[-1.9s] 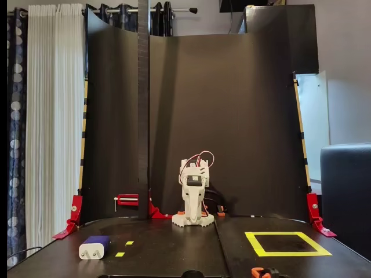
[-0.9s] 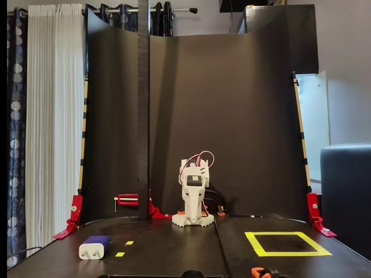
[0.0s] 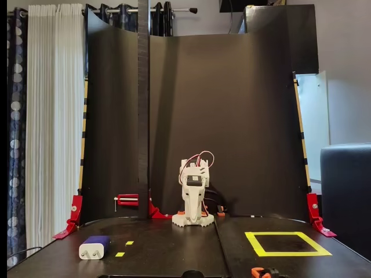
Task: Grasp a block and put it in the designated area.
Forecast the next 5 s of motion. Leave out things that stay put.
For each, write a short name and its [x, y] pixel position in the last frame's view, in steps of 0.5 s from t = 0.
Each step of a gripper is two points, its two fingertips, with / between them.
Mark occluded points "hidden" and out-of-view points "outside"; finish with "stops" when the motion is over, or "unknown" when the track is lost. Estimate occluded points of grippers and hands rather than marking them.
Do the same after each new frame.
gripper: [195, 225]/[195, 225] [195, 225]/[195, 225] [195, 225]/[195, 225] [195, 225]/[195, 225] [193, 223]/[193, 223] [188, 204]/[188, 204] [180, 188]/[180, 188] [170, 199]/[170, 199] [152, 202]/[152, 202] [125, 215]/[125, 215] [94, 223]/[94, 223]

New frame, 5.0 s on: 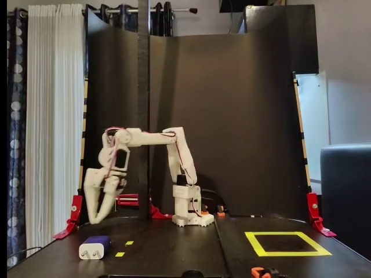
blue and white charger block: [94, 247] [94, 247] [94, 247] [94, 247] [94, 247] [92, 248] [89, 248] [96, 239] [111, 220] [141, 218] [183, 216]
gripper: [94, 223]/[94, 223] [85, 224]/[85, 224] [82, 228]/[110, 234] [82, 241]/[111, 247] [81, 250]/[110, 255] [81, 254]/[103, 258] [79, 256]/[101, 260] [88, 240]/[110, 244] [101, 224]/[123, 227] [129, 225]/[152, 228] [183, 225]/[207, 226]

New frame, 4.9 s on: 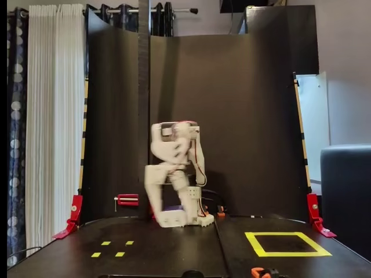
blue and white charger block: [173, 217] [225, 214] [260, 210] [275, 214] [282, 224] [285, 233] [285, 235] stops
gripper: [171, 225]/[195, 226] [221, 223]/[245, 223] [252, 218]/[273, 218] [265, 219]/[285, 218] [273, 234]/[293, 233] [273, 242]/[293, 242] [270, 247]/[290, 247] [269, 245]/[301, 246] [267, 241]/[300, 242] [266, 219]/[299, 218] [266, 220]/[284, 219]

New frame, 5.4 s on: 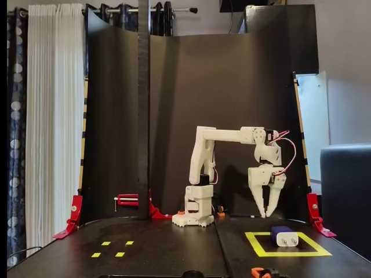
gripper: [265, 218]/[266, 218] [256, 207]/[256, 207] [208, 176]/[208, 176] [187, 159]/[187, 159] [185, 159]/[185, 159] [194, 174]/[194, 174] [194, 186]/[194, 186] [196, 209]/[196, 209] [195, 223]/[195, 223] stops

